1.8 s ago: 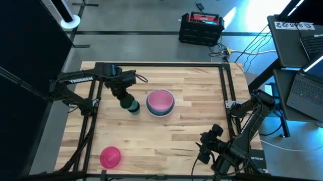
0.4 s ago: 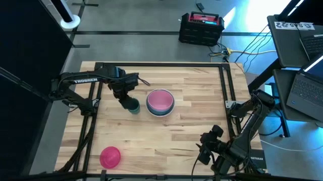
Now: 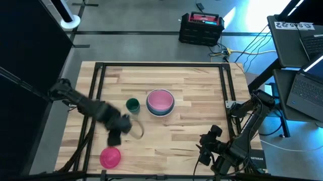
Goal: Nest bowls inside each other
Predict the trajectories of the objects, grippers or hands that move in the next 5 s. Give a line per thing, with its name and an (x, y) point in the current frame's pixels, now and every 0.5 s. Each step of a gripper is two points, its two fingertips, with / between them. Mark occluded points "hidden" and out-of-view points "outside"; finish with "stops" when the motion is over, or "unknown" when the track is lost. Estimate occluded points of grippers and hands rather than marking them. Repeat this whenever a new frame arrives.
bright pink bowl: (110, 157) (110, 157) (110, 157) (110, 155) (110, 156) (110, 156) (122, 155) (154, 114) (155, 103) (159, 102) (160, 102)
robot's left gripper: (118, 131)/(118, 133) (112, 141)/(112, 144) (112, 146)/(111, 149) (112, 146)/(112, 148) (113, 146)/(113, 148) (113, 144)/(113, 146) (118, 145)/(118, 145) (145, 111)/(145, 111) (150, 95)/(150, 95) (155, 93)/(155, 93) (155, 94)/(156, 94)

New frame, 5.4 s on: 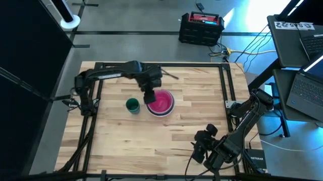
robot's left gripper: (153, 96)/(153, 98) (145, 112)/(145, 112) (145, 115)/(145, 115) (147, 113)/(147, 113) (149, 116)/(149, 116) (151, 116)/(151, 116) (151, 116)/(151, 116) (153, 109)/(153, 109) (136, 113)/(136, 113) (126, 113)/(126, 113) (125, 106)/(125, 106)
robot's right gripper: (190, 141)/(193, 136) (179, 122)/(179, 122) (190, 109)/(190, 109) (211, 96)/(211, 96) (212, 105)/(212, 105) (204, 109)/(204, 109) (200, 110)/(200, 110) stops

